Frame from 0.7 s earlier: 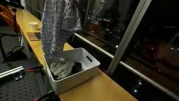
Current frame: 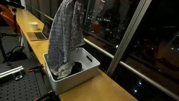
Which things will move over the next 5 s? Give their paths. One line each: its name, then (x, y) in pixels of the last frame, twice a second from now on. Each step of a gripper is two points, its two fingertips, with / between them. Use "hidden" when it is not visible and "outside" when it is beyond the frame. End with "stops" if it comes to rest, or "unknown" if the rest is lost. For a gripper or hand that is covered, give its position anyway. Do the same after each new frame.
grey patterned shirt: (65, 35) (66, 58) (66, 66) stops
gripper: (75, 3)/(74, 4) (73, 16)/(71, 16) (71, 18)/(65, 18) (67, 25)/(59, 24) (69, 34)/(60, 34) (72, 42)/(63, 43) (73, 46)/(64, 47) (73, 49)/(65, 50) (71, 55)/(63, 56) (68, 60)/(62, 60) (66, 59)/(64, 59)

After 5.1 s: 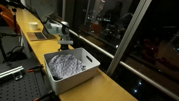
red and green plush toy: hidden (66, 38) (68, 36) (68, 40) (66, 49) (64, 58) (64, 61) stops
gripper: (66, 58)/(64, 58) (67, 44)/(66, 44) (72, 36)/(70, 36) (71, 44)/(68, 44) (72, 43)/(62, 43) (72, 36)/(60, 37) stops

